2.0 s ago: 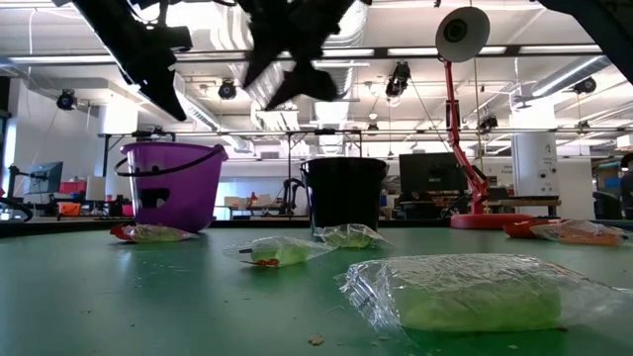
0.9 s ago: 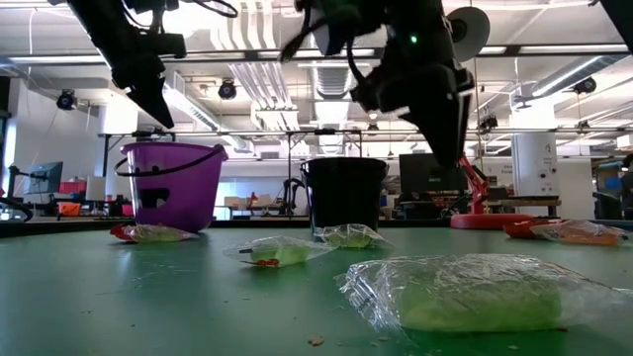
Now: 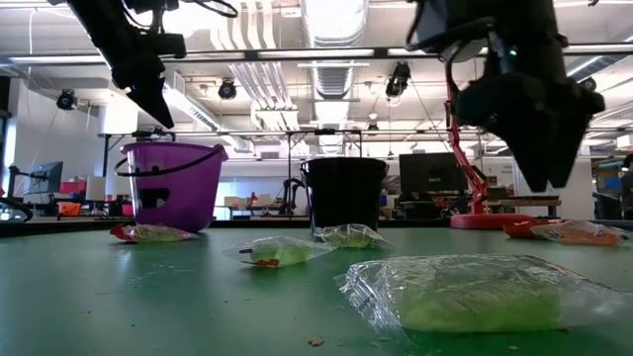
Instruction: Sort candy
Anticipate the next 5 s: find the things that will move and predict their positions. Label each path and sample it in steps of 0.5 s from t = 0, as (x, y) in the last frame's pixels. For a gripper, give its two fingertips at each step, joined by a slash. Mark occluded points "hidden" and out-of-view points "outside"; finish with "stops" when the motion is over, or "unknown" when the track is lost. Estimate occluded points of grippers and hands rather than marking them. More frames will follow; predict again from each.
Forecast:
orange candy in clear wrapper: (584, 233) (583, 233) (573, 229) (522, 193) (395, 102) (310, 39) (301, 32) (291, 29) (290, 35) (290, 37) (269, 76)
robot's left gripper: (171, 125)/(172, 126) (171, 124)/(172, 125) (171, 124)/(172, 125) (168, 127)/(169, 127) (213, 84)/(210, 78) (237, 50)/(234, 40) (272, 37)/(267, 26) (288, 25)/(281, 13) (289, 24)/(282, 13) (287, 19)/(286, 18) (276, 53)/(276, 53)
robot's right gripper: (543, 192)/(562, 189) (591, 235)/(606, 229) (609, 251)/(617, 249) (528, 200)/(529, 200) (361, 86)/(361, 87) (301, 41)/(301, 41) (294, 30)/(294, 31) (285, 41)/(286, 41) (286, 44)/(286, 45) (283, 37)/(286, 42) (285, 27)/(293, 46)

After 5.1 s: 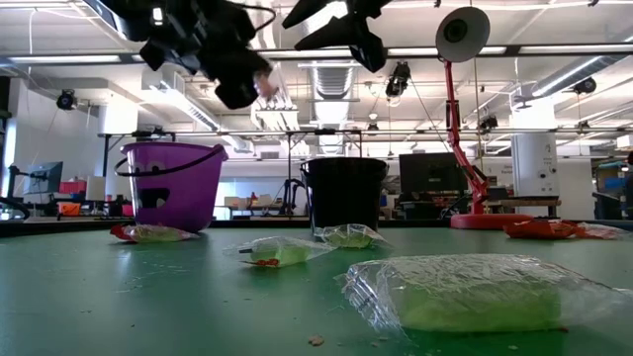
orange candy in clear wrapper: (264, 85) (222, 112) (193, 123) hidden hidden hidden hidden hidden hidden hidden hidden
robot's left gripper: (269, 66)/(269, 66) (227, 96)/(227, 96) (198, 117)/(198, 117) (182, 141)/(182, 140) (180, 140)/(179, 139) (168, 95)/(167, 90) (143, 77)/(140, 67) (129, 119)/(128, 110) (115, 135)/(111, 125) outside outside
robot's right gripper: (286, 29)/(294, 47) (292, 38)/(301, 56) (293, 41)/(301, 57) (294, 47)/(301, 60) (293, 47)/(301, 63) (285, 97)/(294, 108) (282, 103)/(291, 114) (282, 92)/(290, 103) (289, 98)/(296, 108) (308, 118)/(316, 126) (299, 111)/(308, 120)

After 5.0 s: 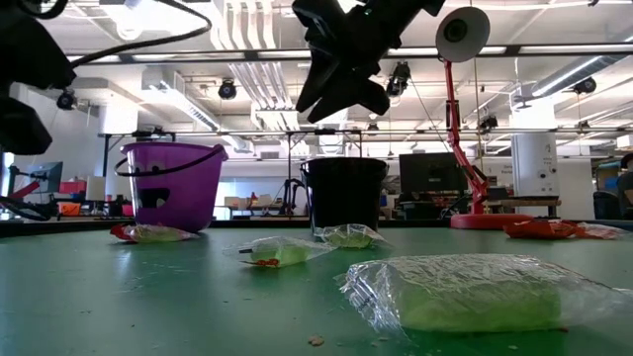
robot's left gripper: outside outside outside outside outside outside outside outside outside outside (81, 112)/(81, 112)
robot's right gripper: (299, 111)/(308, 120) (298, 109)/(307, 119) (310, 103)/(317, 115) (332, 92)/(338, 106) (332, 84)/(339, 98) (332, 84)/(339, 98) (332, 84)/(339, 98) (332, 83)/(339, 97) (336, 75)/(342, 90) (374, 41)/(377, 59) (404, 24)/(404, 44)

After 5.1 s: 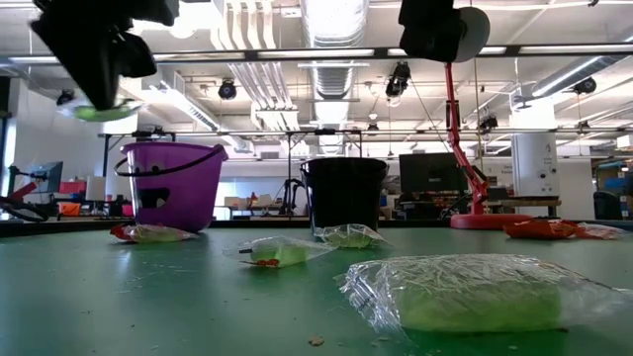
green candy in clear wrapper: (101, 111) (161, 107) hidden hidden hidden hidden hidden hidden hidden hidden hidden
candy in red wrapper: (544, 229) (544, 229) (544, 229) (544, 229) (544, 229) (544, 229) (544, 229) (545, 229) (547, 229) (537, 220) (480, 177)
robot's left gripper: (104, 110)/(104, 110) (162, 105)/(162, 105) (170, 121)/(170, 121) (179, 144)/(179, 144) (179, 140)/(180, 142) (196, 109)/(197, 110) stops
robot's right gripper: (404, 24)/(404, 44) (395, 36)/(396, 54) (380, 52)/(383, 66) (367, 61)/(372, 71) (370, 77)/(380, 87) (425, 136)/(448, 140) (497, 193)/(532, 192) (523, 210)/(560, 207) (543, 233)/(583, 231) (555, 234)/(562, 233) (532, 220)/(533, 220)

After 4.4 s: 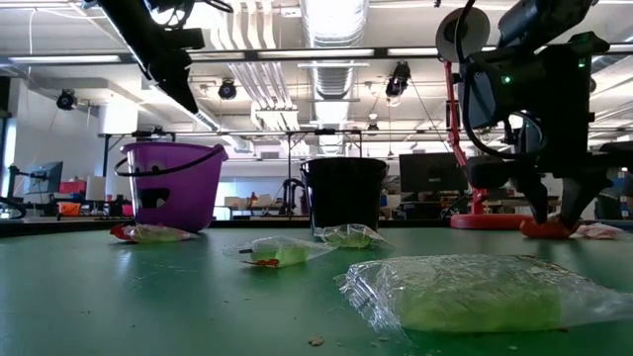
candy in red wrapper: (549, 228) (491, 186) (433, 143) (391, 136) (357, 131) hidden hidden hidden hidden hidden hidden
robot's left gripper: (194, 110)/(196, 110) (192, 111)/(194, 112) (192, 111)/(194, 112) (192, 111)/(194, 112) (193, 111)/(195, 112) (189, 114)/(190, 114) (167, 103)/(165, 98) (149, 86)/(144, 76) (136, 79)/(131, 67) (125, 72)/(121, 57) (143, 55)/(139, 38)
robot's right gripper: (550, 234)/(566, 233) (549, 229)/(550, 229) (433, 150)/(433, 150) (377, 128)/(377, 128) (348, 134)/(348, 134) (330, 136)/(339, 140) (301, 92)/(313, 101) (329, 59)/(340, 70) (370, 56)/(379, 70) (371, 85)/(379, 95) (367, 146)/(372, 151)

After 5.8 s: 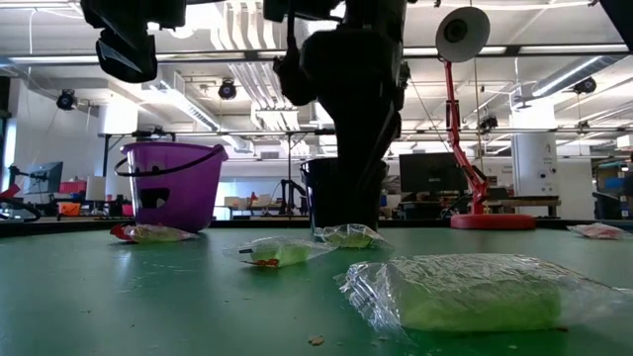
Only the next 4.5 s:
green candy in clear wrapper: (351, 236) (352, 237) (356, 230) (345, 195) (311, 136) (278, 77) (265, 55) (267, 59) (255, 69) (215, 98)
robot's left gripper: (148, 68)/(147, 53) (147, 69)/(145, 53) (147, 68)/(145, 53) (152, 68)/(149, 53) (212, 59)/(210, 48) (242, 65)/(240, 54) (255, 54)/(253, 43) (257, 58)/(257, 57) (249, 67)/(249, 67) (205, 90)/(205, 90)
robot's right gripper: (351, 193)/(357, 196) (362, 247)/(367, 244) (372, 258)/(372, 258) (337, 169)/(337, 169) (259, 57)/(260, 57) (257, 56)/(257, 57) (257, 57)/(257, 58) (259, 59)/(259, 60) (255, 56)/(264, 70) (263, 64)/(274, 79)

